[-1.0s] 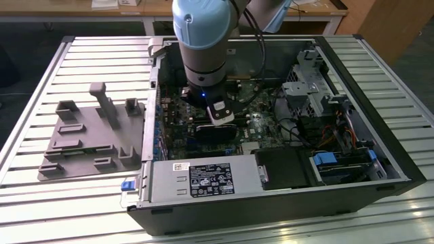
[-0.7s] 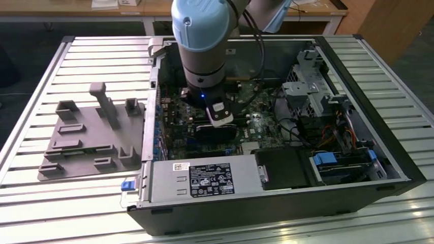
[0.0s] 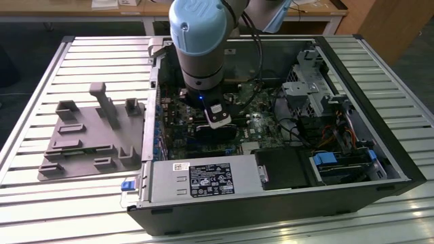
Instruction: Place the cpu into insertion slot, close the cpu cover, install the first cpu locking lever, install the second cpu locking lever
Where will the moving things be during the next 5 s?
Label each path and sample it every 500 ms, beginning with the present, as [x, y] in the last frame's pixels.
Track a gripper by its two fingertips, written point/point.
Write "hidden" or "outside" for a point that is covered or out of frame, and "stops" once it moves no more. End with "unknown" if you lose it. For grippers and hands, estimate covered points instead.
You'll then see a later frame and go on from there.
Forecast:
gripper: [208, 115]/[208, 115] [207, 116]/[207, 116] [207, 116]/[207, 116] [207, 114]/[207, 114] [207, 111]/[207, 111] [208, 111]/[208, 111] [213, 111]/[213, 111] [220, 111]/[219, 111] [223, 110]/[223, 110] stops

